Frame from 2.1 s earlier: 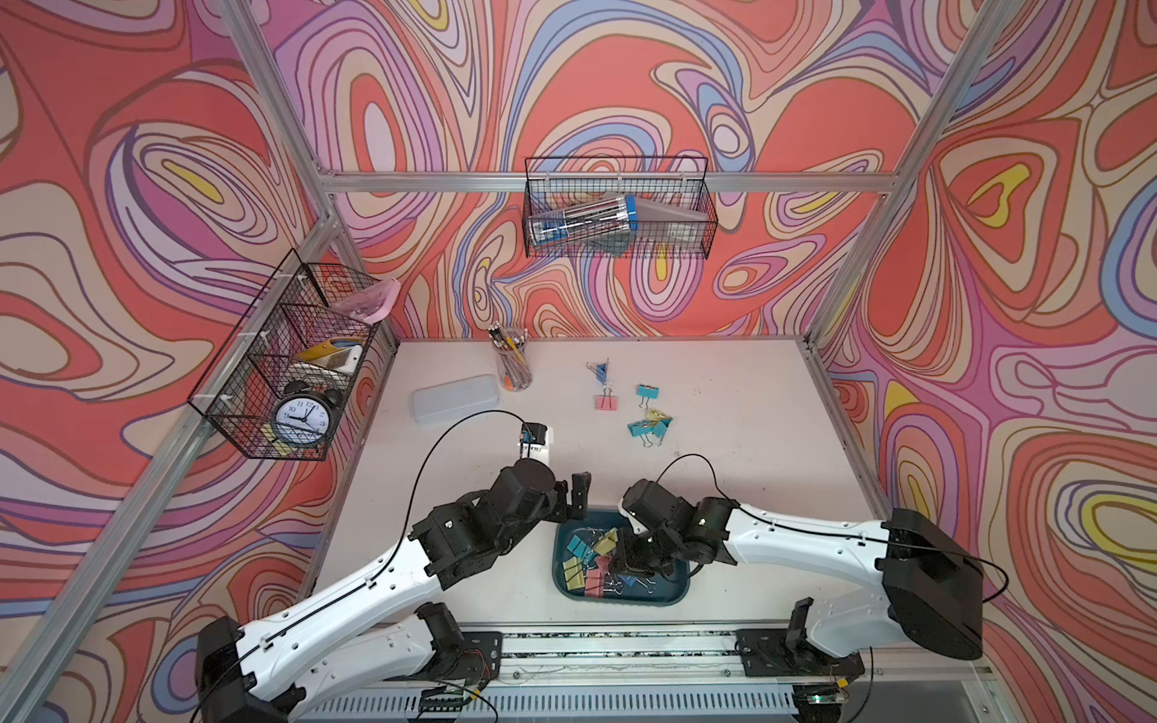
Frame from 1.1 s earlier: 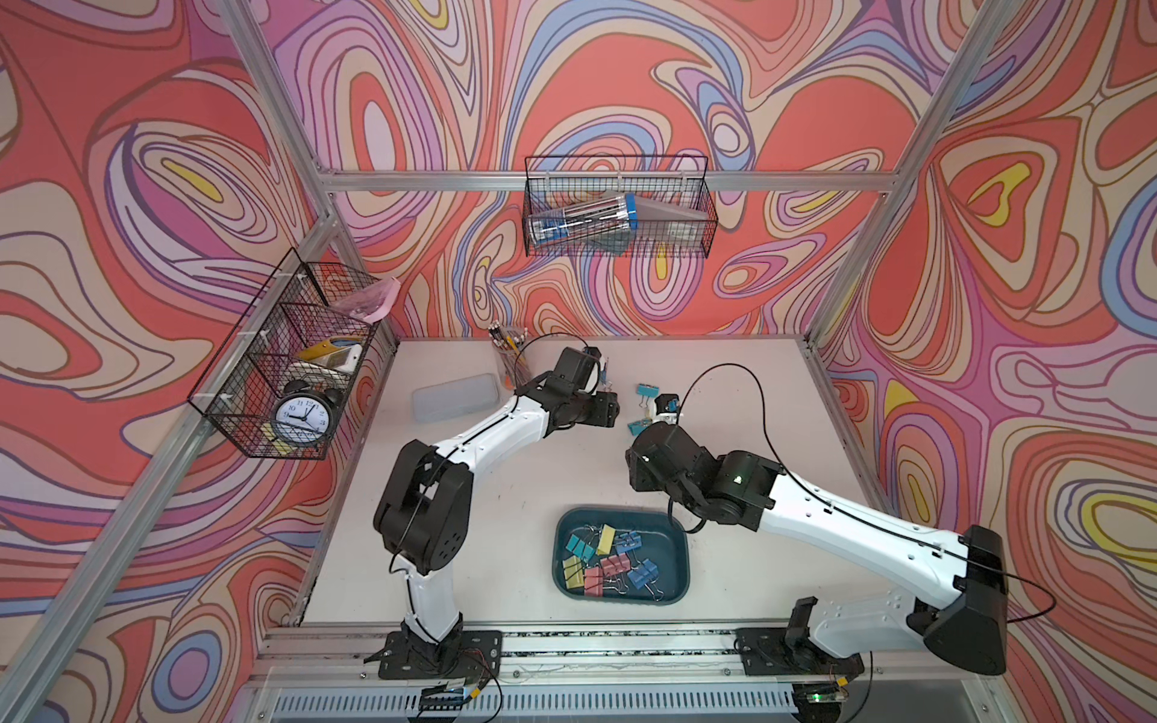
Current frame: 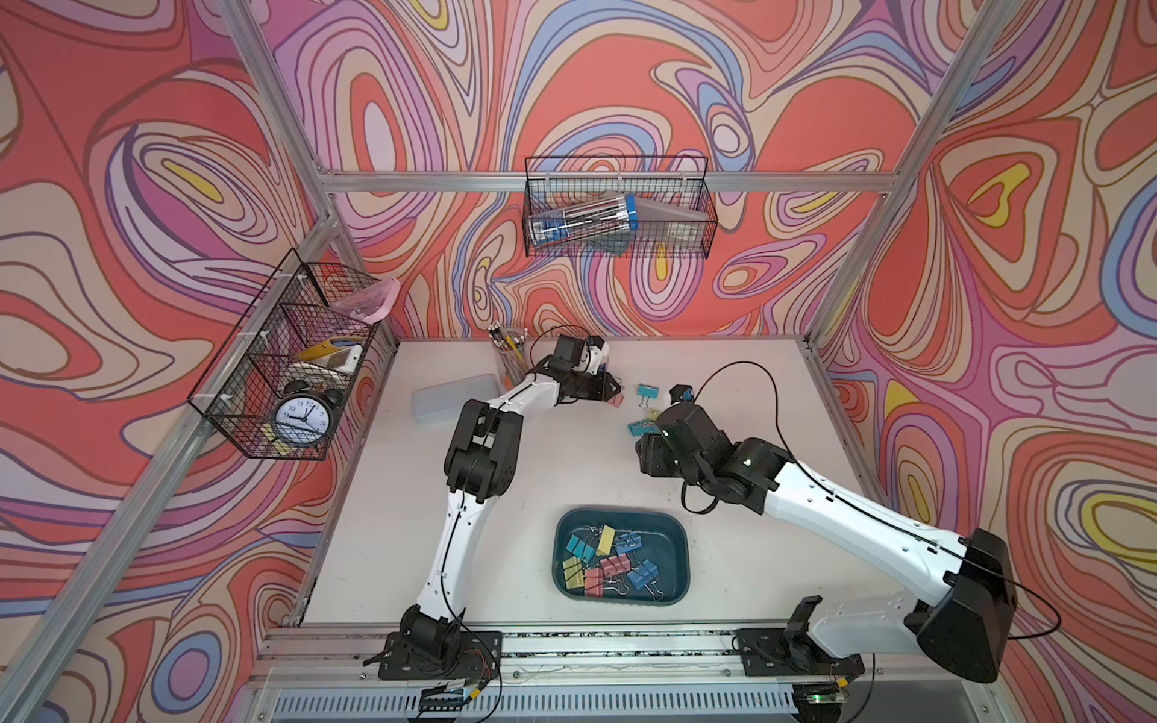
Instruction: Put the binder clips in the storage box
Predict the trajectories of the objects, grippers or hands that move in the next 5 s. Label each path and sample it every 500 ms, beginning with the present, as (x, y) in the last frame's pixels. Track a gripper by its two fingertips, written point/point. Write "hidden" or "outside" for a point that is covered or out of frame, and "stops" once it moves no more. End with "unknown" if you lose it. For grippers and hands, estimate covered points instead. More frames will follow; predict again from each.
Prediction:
pink binder clip: (616, 399) hidden (622, 396) (620, 397) (619, 398) (617, 404) (605, 423) (602, 427) stops
robot's left gripper: (612, 389)/(622, 390) (605, 388)/(631, 398) (603, 363)/(634, 372) (612, 368)/(637, 376) (622, 373)/(632, 376) (622, 378)/(628, 380) (605, 407)/(619, 410) (600, 401)/(613, 401) (600, 405)/(614, 405) (607, 408)/(611, 408) (601, 416)/(603, 415)

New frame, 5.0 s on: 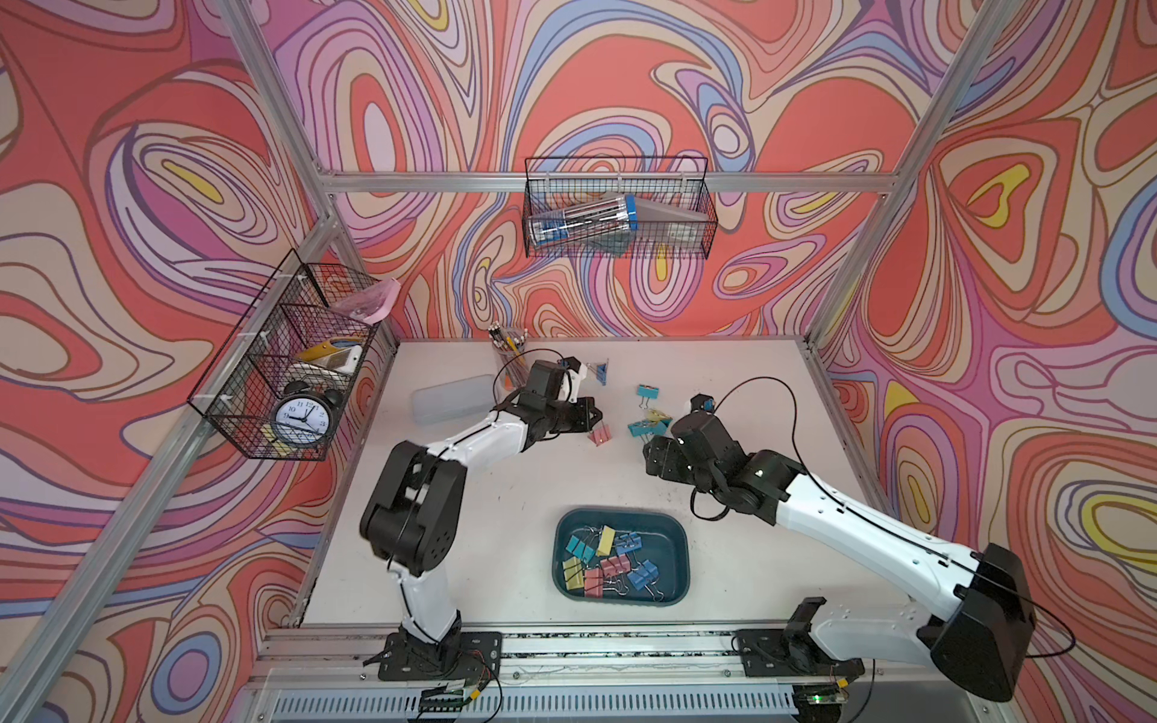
pink binder clip: (598, 434) hidden hidden hidden (631, 575) stops
teal binder clip: (658, 428) (658, 428) (658, 428) hidden hidden hidden (677, 428) (685, 488) (664, 544) (658, 555) (661, 557)
robot's left gripper: (602, 416)/(603, 416) (647, 507)/(649, 508) (650, 557)/(652, 559) (626, 524)/(655, 551) (571, 478)/(619, 502) (559, 484)/(606, 503) (555, 480)/(601, 496) (541, 470)/(587, 481) stops
robot's right gripper: (647, 449)/(685, 457) (674, 453)/(718, 469) (688, 456)/(729, 476) (651, 440)/(692, 454) (646, 443)/(668, 450) (663, 442)/(664, 442) (691, 420)/(692, 420) (700, 506)/(701, 506) (677, 568)/(678, 568) (667, 571)/(679, 573) (649, 456)/(665, 459)

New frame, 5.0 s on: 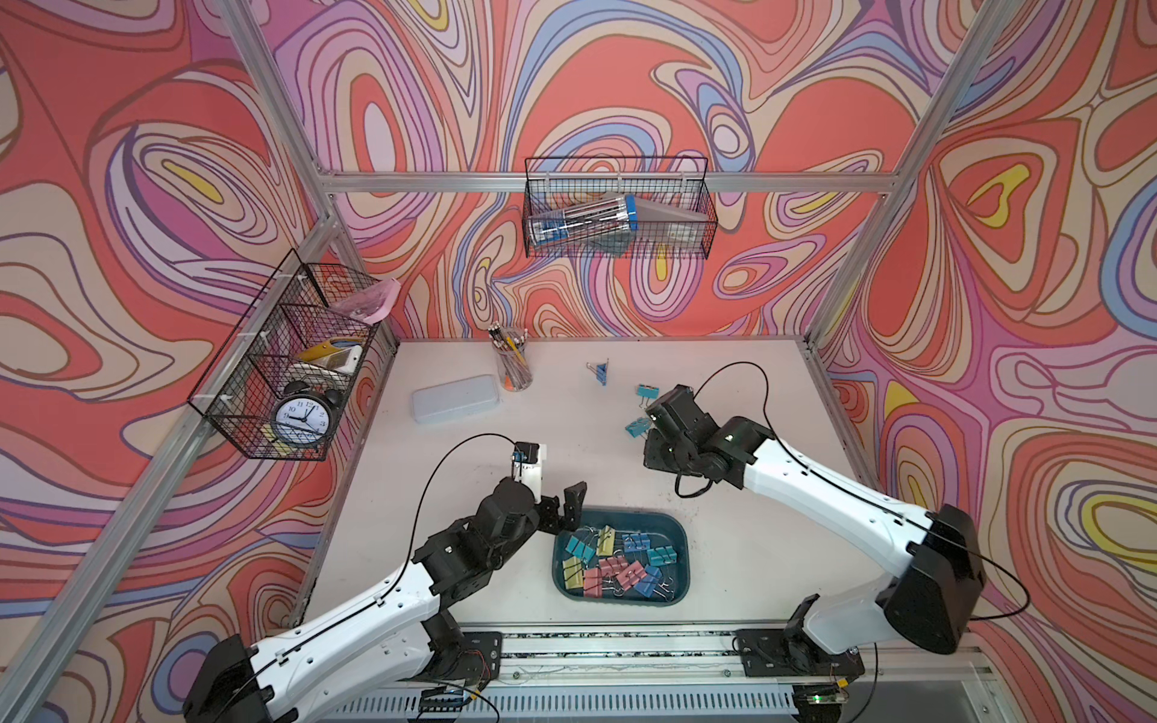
teal binder clip: (638, 428) (638, 428) (638, 428) (639, 443) (640, 467) hidden (649, 539) stops
robot's left gripper: (541, 476)/(585, 485) (527, 481)/(572, 493) (528, 482)/(573, 497) (527, 479)/(572, 494) (527, 472)/(573, 487) (536, 475)/(581, 491) (562, 463)/(605, 476) (633, 433)/(661, 434) (645, 429)/(669, 416) (661, 422)/(666, 418) (661, 428)/(662, 427)
robot's right gripper: (647, 451)/(663, 454) (628, 428)/(646, 438) (638, 422)/(644, 426) (640, 420)/(641, 421) (644, 442)/(646, 443) (665, 532)/(666, 532) (657, 524)/(678, 526) (691, 448)/(730, 466) (692, 449)/(732, 467) stops

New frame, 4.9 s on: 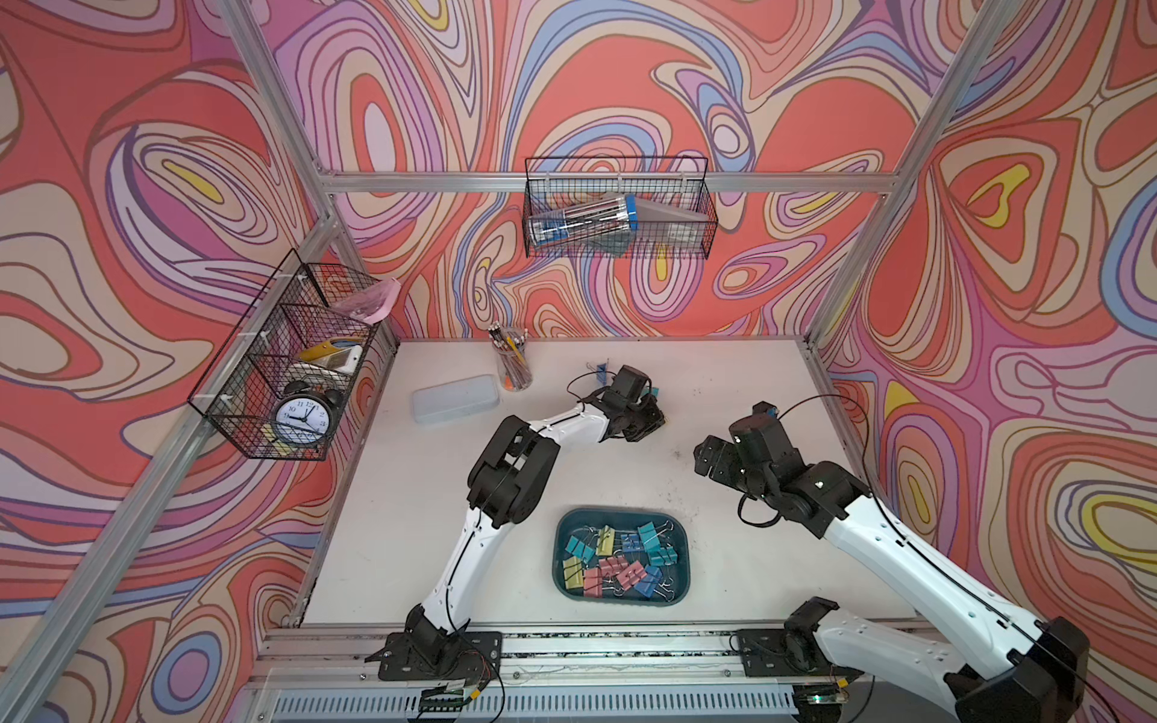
teal binder clip: (647, 392) (647, 392) (647, 392) (647, 392) (647, 392) hidden hidden hidden (661, 412) (673, 493) (670, 537)
robot's left gripper: (664, 422)/(666, 421) (675, 442)/(677, 442) (633, 522)/(635, 523) (624, 545)/(627, 546) (616, 512)/(640, 528) (546, 487)/(592, 497) (546, 490)/(593, 500) (544, 490)/(592, 499) (541, 488)/(588, 495) (545, 485)/(592, 490) (550, 485)/(596, 491)
robot's right gripper: (698, 451)/(739, 467) (703, 455)/(745, 472) (709, 452)/(750, 473) (701, 456)/(741, 476) (657, 422)/(698, 430) (630, 398)/(655, 384) (642, 397)/(652, 388) (651, 390)/(652, 389) (678, 407)/(679, 406) (677, 511)/(678, 512) (684, 553)/(686, 553)

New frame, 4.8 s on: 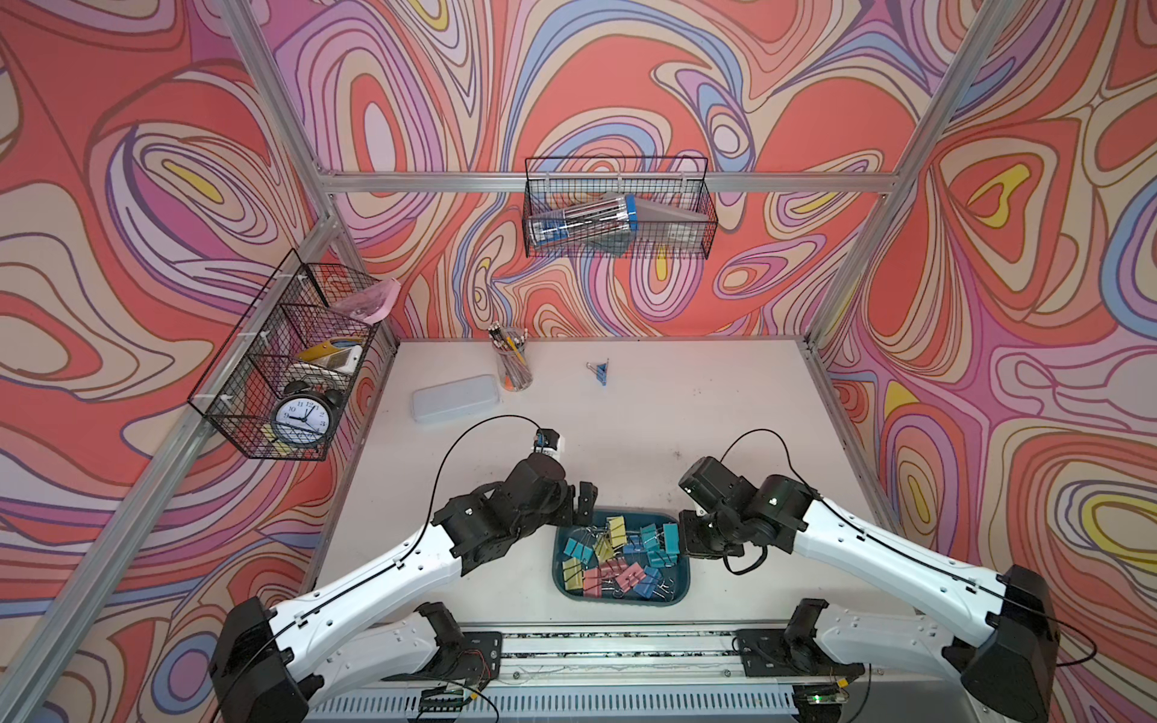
blue binder clip: (600, 372) (600, 372) (600, 372) (600, 372) hidden hidden hidden (643, 414) (631, 521) (631, 541) (631, 544)
robot's left gripper: (549, 485)/(596, 491) (544, 482)/(585, 478) (575, 421)/(597, 399) (588, 381)/(608, 357) (591, 374)/(619, 369) (602, 375)/(609, 374) (610, 391)/(613, 390) (639, 422)/(643, 423) (623, 532)/(627, 535) (593, 515)/(626, 535) (455, 464)/(503, 470)
robot's right gripper: (682, 546)/(684, 546) (678, 552)/(689, 552) (657, 480)/(684, 482) (638, 468)/(675, 467) (644, 463)/(684, 462) (648, 462)/(688, 462) (656, 462)/(697, 465) (687, 456)/(732, 471) (689, 455)/(733, 472) (694, 448)/(739, 465) (742, 451)/(791, 465)

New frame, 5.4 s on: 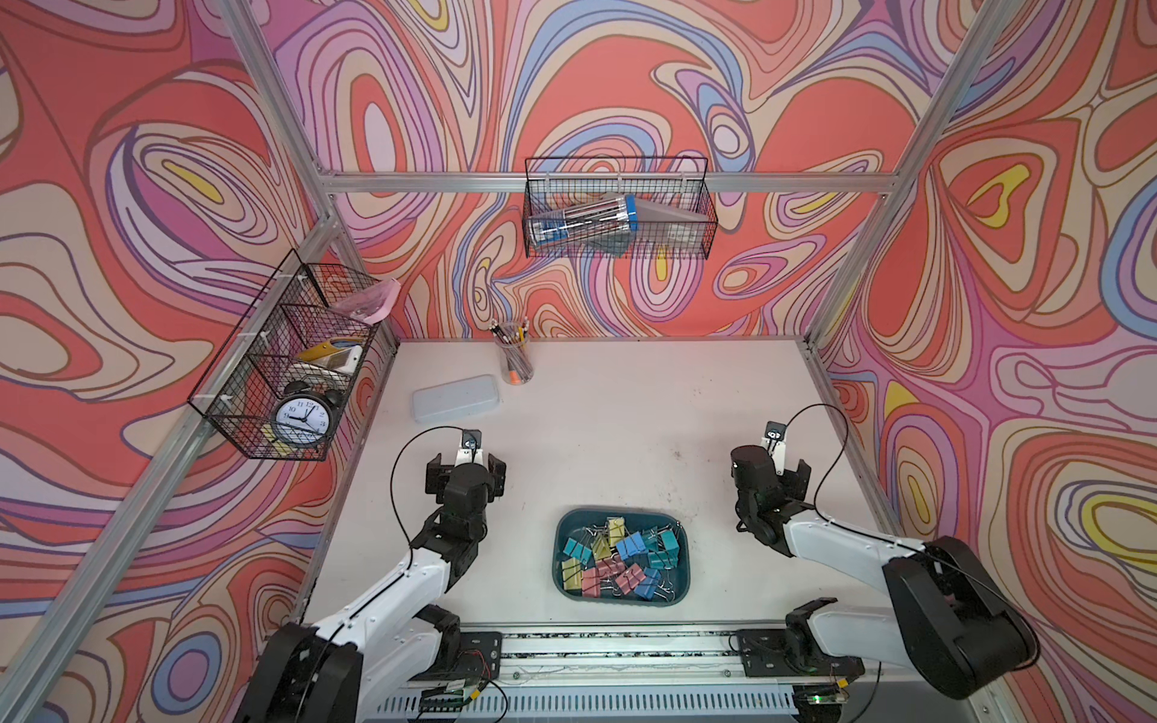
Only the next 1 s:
robot's right gripper: (751, 450)/(798, 462) (727, 418)/(773, 422) (735, 416)/(778, 420)

